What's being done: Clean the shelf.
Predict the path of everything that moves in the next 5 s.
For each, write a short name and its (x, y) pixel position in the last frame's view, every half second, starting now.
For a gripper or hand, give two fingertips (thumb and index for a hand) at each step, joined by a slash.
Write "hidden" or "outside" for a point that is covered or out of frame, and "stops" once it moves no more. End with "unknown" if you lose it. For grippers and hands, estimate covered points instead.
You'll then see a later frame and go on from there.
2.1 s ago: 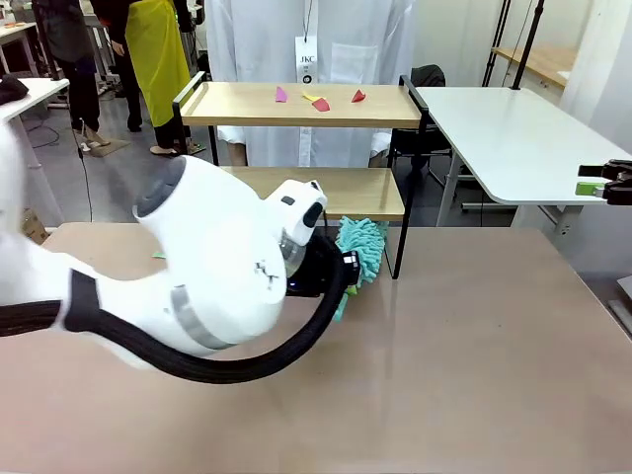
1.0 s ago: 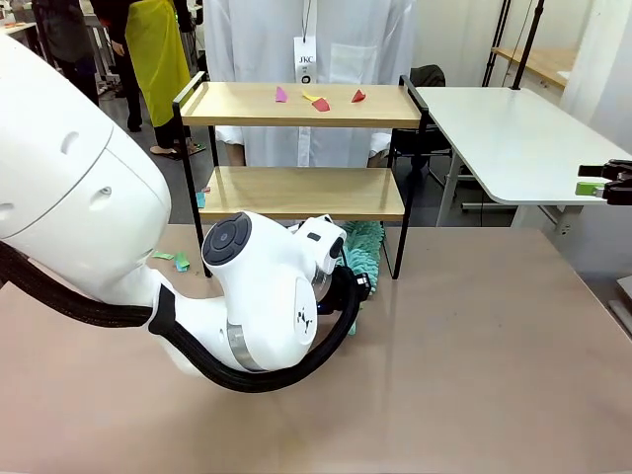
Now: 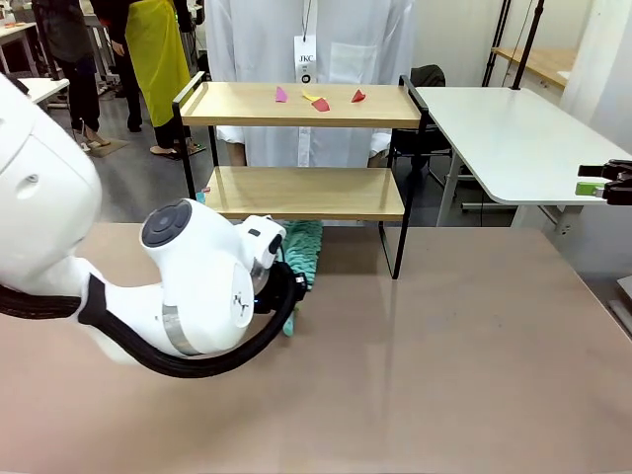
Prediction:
teal microfiber duster: (299, 259) (248, 259) (217, 255) (217, 255) (216, 255) (214, 254) (211, 253) (222, 256) (242, 261) (263, 267) (234, 250)
robot's left gripper: (300, 306)/(295, 308) (248, 305)/(243, 306) (213, 297)/(208, 299) (215, 301)/(209, 302) (214, 296)/(209, 297) (206, 290)/(200, 290) (196, 289)/(190, 287) (190, 293)/(185, 291) (193, 310)/(188, 307) (205, 312)/(202, 308) (168, 272)/(166, 268)

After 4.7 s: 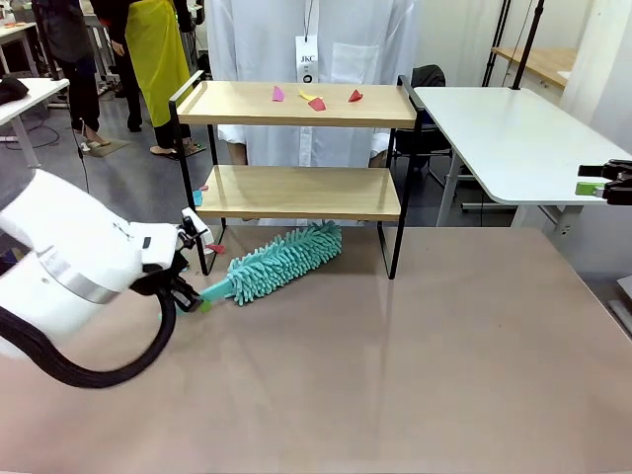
teal microfiber duster: (271, 269) (216, 252) (179, 281) (120, 276) (101, 272) stops
hand on the left: (250, 206)/(248, 219) (250, 206)/(248, 219) (250, 206)/(248, 219) (250, 206)/(248, 219) (250, 206)/(248, 219) (250, 206)/(248, 219) (250, 206)/(248, 219) (259, 178)/(259, 186) (296, 66)/(299, 65) (308, 60)/(303, 77) (311, 74)/(303, 88)
robot's left gripper: (205, 304)/(202, 300) (136, 264)/(134, 260) (81, 290)/(81, 284) outside outside stops

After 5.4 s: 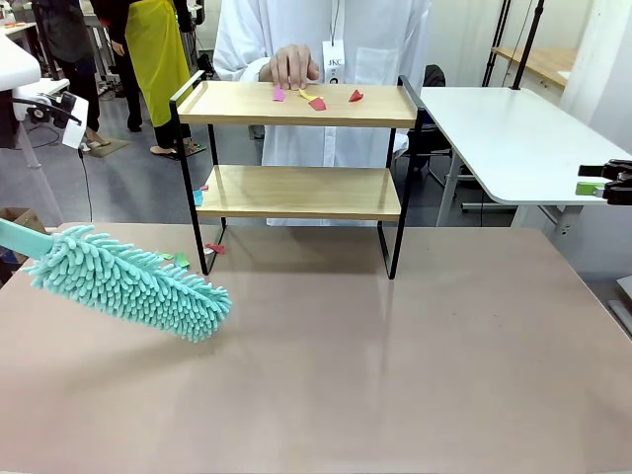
teal microfiber duster: (99, 272) (100, 263) (164, 189) (243, 98) (318, 23) (375, 13) (433, 4) (419, 21) (408, 47) (407, 64) (408, 93)
hand on the left: (316, 77)/(304, 88) (314, 75)/(303, 88) (305, 74)/(299, 81) (294, 72)/(294, 71) (282, 82)/(287, 77) (266, 139)/(268, 142) (250, 196)/(249, 207) (248, 207)/(247, 222) stops
hand on the right: outside (373, 207)/(375, 219) (371, 208)/(373, 221) (367, 209)/(369, 223) stops
robot's left gripper: outside outside outside (13, 85)/(19, 87) outside outside outside (411, 34)/(399, 40) (417, 54)/(407, 59) (416, 77)/(406, 81) (425, 128)/(416, 131)

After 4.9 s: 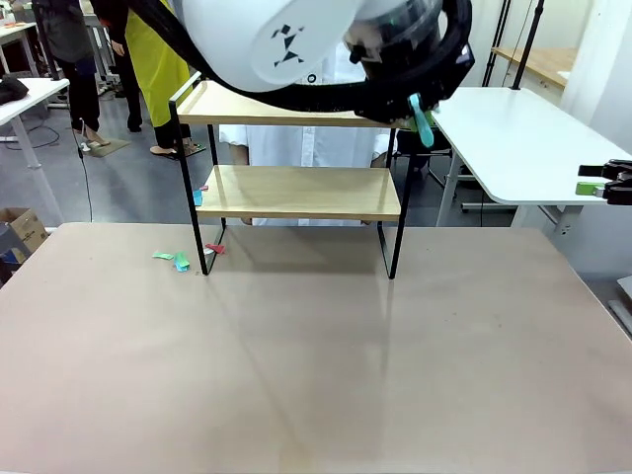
teal microfiber duster: (411, 91) (399, 101) (370, 97) (341, 94) (293, 70) (274, 57) (300, 68) (315, 80) (310, 88) (262, 87) (205, 78)
yellow paper scrap: hidden hidden hidden (308, 96) (285, 93) (282, 93) (282, 93) hidden hidden hidden hidden
red paper scrap: hidden (317, 104) (317, 104) (316, 104) (299, 101) (294, 101) (293, 101) (291, 100) (284, 100) (253, 100) hidden
robot's left gripper: (427, 119)/(418, 122) (415, 131)/(406, 133) (402, 132)/(393, 134) (353, 117)/(345, 117) (298, 92)/(290, 91) (265, 76)/(256, 74) (299, 86)/(291, 86) (321, 96)/(313, 98) (308, 115)/(300, 116) (263, 115)/(255, 115) (188, 97)/(180, 94)

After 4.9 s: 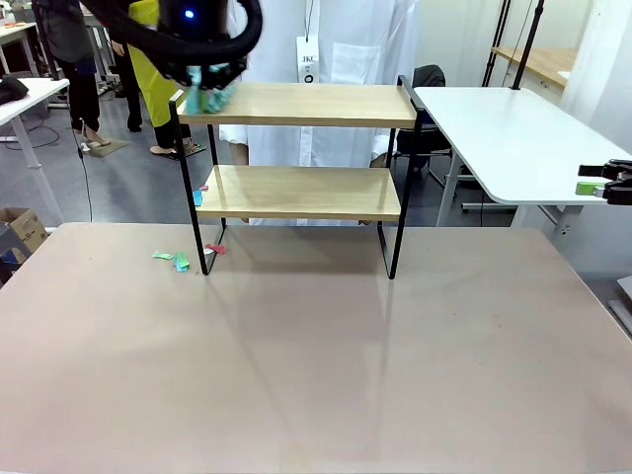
teal microfiber duster: (206, 81) (200, 66) (193, 51) (198, 28) (213, 32) (260, 38) (245, 117) (213, 213) (174, 268) (149, 282) (151, 280)
robot's left gripper: (206, 105)/(198, 104) (164, 66)/(155, 62) (173, 67)/(163, 64) (185, 53)/(176, 51) (155, 62)/(148, 61) (168, 65)/(164, 64) (169, 122)/(171, 118) (129, 188)/(134, 182) (51, 225)/(57, 219) stops

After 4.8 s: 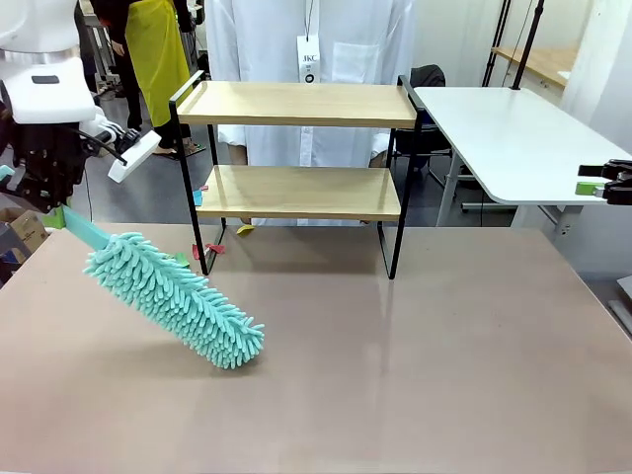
teal microfiber duster: (150, 280) (153, 280) (200, 280) (264, 276) (301, 270) stops
robot's left gripper: (56, 224)/(62, 219) (56, 224)/(61, 219) (105, 233)/(110, 227) (153, 261)/(157, 255) (195, 260)/(198, 253) stops
robot's right gripper: (579, 172)/(578, 187) (579, 172)/(578, 187) (539, 144)/(546, 161) (483, 136)/(508, 150) (440, 172)/(464, 186) (442, 180)/(465, 193) (434, 242)/(446, 275) (426, 236)/(437, 274) (408, 248)/(420, 283) (375, 257)/(385, 291) (360, 276)/(363, 287)

